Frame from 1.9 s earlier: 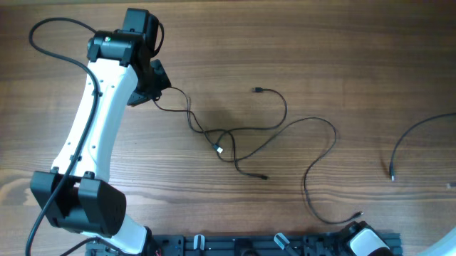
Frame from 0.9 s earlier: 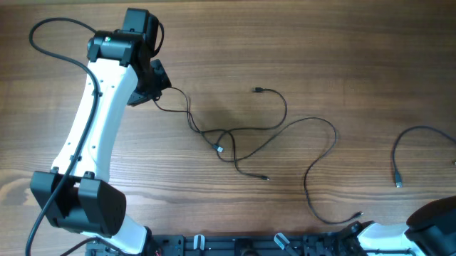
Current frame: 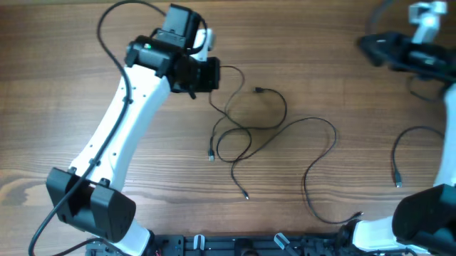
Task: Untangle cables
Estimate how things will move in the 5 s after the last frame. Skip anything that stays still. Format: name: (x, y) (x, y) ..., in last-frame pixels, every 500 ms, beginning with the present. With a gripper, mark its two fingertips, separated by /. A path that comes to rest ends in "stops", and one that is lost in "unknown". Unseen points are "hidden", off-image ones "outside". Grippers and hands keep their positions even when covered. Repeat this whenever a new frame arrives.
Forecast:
thin black cable: (227, 119) (243, 106) (248, 111) (251, 115) (275, 64) (319, 48) (371, 76) (393, 75) (400, 92) (408, 110) (408, 113)
robot's left gripper: (219, 83)/(219, 83) (246, 58)/(246, 58) (262, 66)/(263, 66) (268, 73)/(268, 73) (231, 78)/(262, 86) (223, 82)/(256, 89) stops
robot's right gripper: (349, 42)/(371, 44) (279, 68)/(298, 56) (261, 72)/(280, 54) (272, 59)/(273, 59) (286, 37)/(286, 37) outside outside outside outside outside outside

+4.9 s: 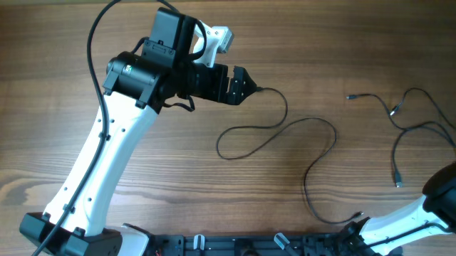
long black cable: (289, 146) (289, 146) (289, 146) (289, 146) (298, 125) (319, 60) (342, 42) (366, 32) (396, 60) (399, 62) (401, 65)
robot's right gripper: outside (381, 63)/(406, 72) (330, 93)/(353, 93) (307, 121)/(327, 119) (314, 129)/(314, 129) (354, 10)/(354, 10) outside outside outside outside outside

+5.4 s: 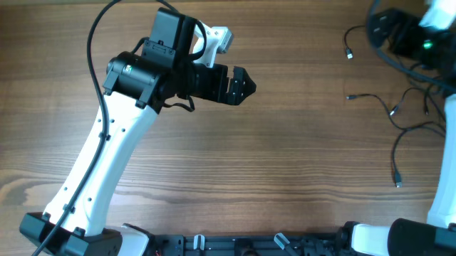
robot's left gripper: (221, 81)/(254, 88) (221, 81)/(254, 88) (221, 82)/(254, 89) (213, 68)/(247, 88) (203, 83)/(235, 109) (169, 105)/(205, 131) (156, 115)/(194, 138) (141, 130)/(177, 141) (134, 133)/(171, 140) (134, 133)/(171, 140) (124, 136)/(161, 135)
robot's right gripper: (365, 21)/(399, 32) (330, 37)/(362, 45) stops

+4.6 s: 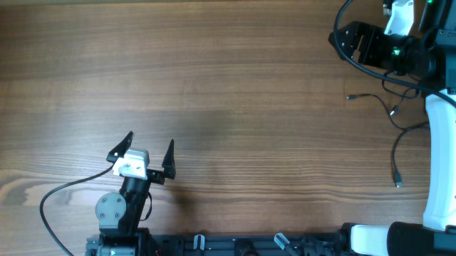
robot's left gripper: (134, 133)/(171, 140) (123, 136)/(160, 135) stops
robot's right gripper: (330, 37)/(362, 45) (330, 37)/(362, 45) (330, 37)/(362, 45) (330, 37)/(362, 45) (341, 38)/(375, 50) (331, 70)/(365, 74) (329, 103)/(366, 96) (327, 118)/(364, 113) (327, 130)/(364, 129) (325, 131)/(364, 129) (324, 132)/(363, 128)

